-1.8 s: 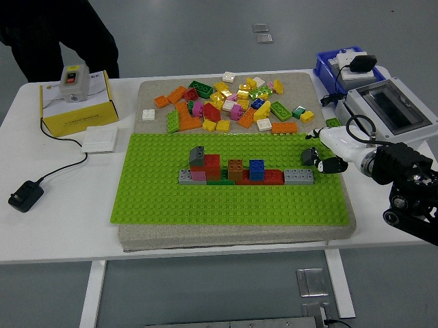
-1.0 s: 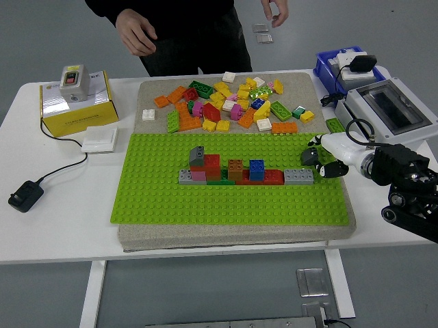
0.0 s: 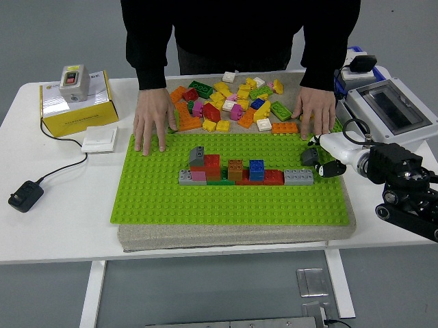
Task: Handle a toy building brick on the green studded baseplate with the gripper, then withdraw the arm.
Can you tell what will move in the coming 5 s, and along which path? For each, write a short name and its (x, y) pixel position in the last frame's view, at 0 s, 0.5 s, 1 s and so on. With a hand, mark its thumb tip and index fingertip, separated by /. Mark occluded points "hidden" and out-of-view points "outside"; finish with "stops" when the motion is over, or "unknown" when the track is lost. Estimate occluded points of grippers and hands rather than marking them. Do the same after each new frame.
dark gray sloped brick: (310, 156) (309, 157) (310, 159) (311, 159) (311, 159) (311, 157) (315, 146) (312, 147) (306, 151) (298, 154) (288, 158)
white robot hand: (315, 161)/(309, 145) (314, 161)/(309, 145) (313, 163)/(307, 145) (314, 163)/(309, 148) (314, 163)/(310, 149) (315, 162)/(311, 147) (319, 152)/(315, 137) (314, 154)/(311, 137) (308, 158)/(305, 141) (301, 160)/(297, 145) (291, 164)/(287, 148)
human hand on the left: (174, 129)/(162, 150) (176, 129)/(162, 150) (177, 131)/(162, 152) (268, 104)/(270, 133) (212, 117)/(203, 141) (168, 127)/(150, 148) stops

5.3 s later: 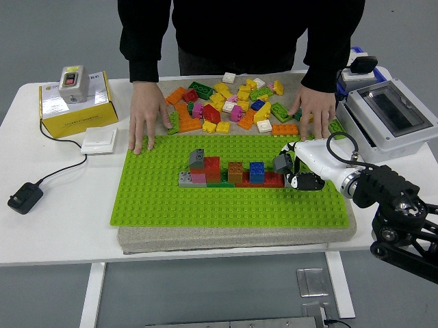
dark gray sloped brick: (283, 163) (274, 170) (278, 169) (279, 169) (279, 164) (275, 156) (256, 153) (240, 158) (236, 160) stops
white robot hand: (286, 169)/(281, 154) (279, 177)/(272, 160) (282, 176)/(276, 159) (282, 176)/(277, 159) (283, 171)/(277, 154) (279, 163)/(273, 145) (260, 161)/(254, 143) (244, 165)/(238, 147) (242, 168)/(234, 149) stops
human hand on the left: (170, 127)/(150, 149) (170, 127)/(150, 149) (175, 126)/(158, 145) (208, 120)/(194, 144) (245, 112)/(232, 150) outside outside outside outside outside (171, 118)/(155, 141)

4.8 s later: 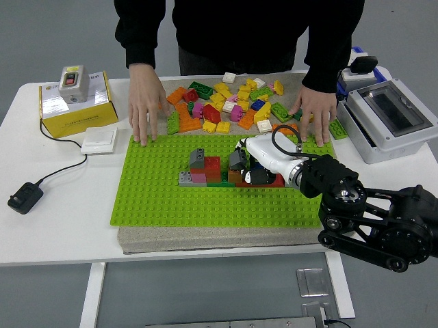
white robot hand: (242, 168)/(236, 150) (235, 172)/(237, 154) (234, 172)/(238, 155) (234, 172)/(239, 156) (237, 172)/(241, 156) (239, 168)/(241, 152) (238, 167)/(240, 150) (236, 169)/(237, 152) (237, 170)/(239, 153) stops

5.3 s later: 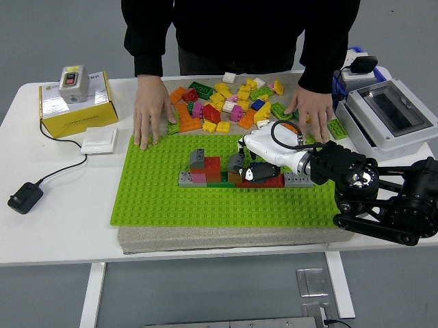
white robot hand: (240, 170)/(241, 153) (240, 170)/(241, 153) (240, 171)/(241, 153) (240, 170)/(241, 153) (240, 170)/(241, 153) (241, 170)/(240, 152) (243, 172)/(239, 151) (244, 171)/(240, 150) (244, 168)/(240, 147) (242, 165)/(239, 141) (240, 171)/(238, 148)

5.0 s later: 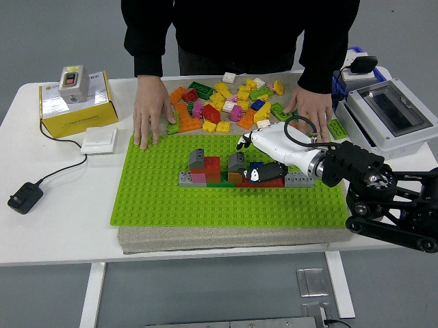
white robot hand: (240, 171)/(238, 148) (249, 157)/(238, 150) (247, 162)/(237, 156) (245, 164)/(236, 159) stops

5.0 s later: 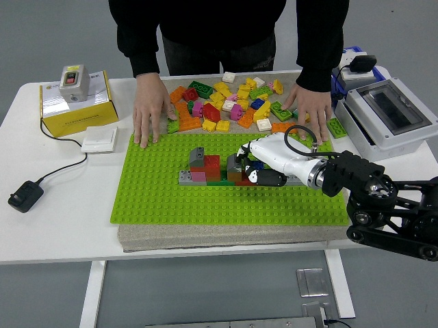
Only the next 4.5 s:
white robot hand: (246, 165)/(237, 161) (251, 154)/(242, 149) (277, 128)/(266, 121) (329, 119)/(317, 99) (378, 113)/(374, 95) (387, 103)/(383, 88) (390, 100)/(387, 85) (389, 101)/(386, 86) (386, 103)/(382, 88) (386, 103)/(382, 88)
human hand on the left: (175, 119)/(155, 142) (173, 110)/(153, 132) (163, 72)/(144, 90) outside outside outside outside outside outside outside
human hand on the right: (282, 109)/(302, 139) (282, 108)/(302, 138) (272, 96)/(291, 120) (233, 51)/(247, 49) outside outside outside outside outside outside

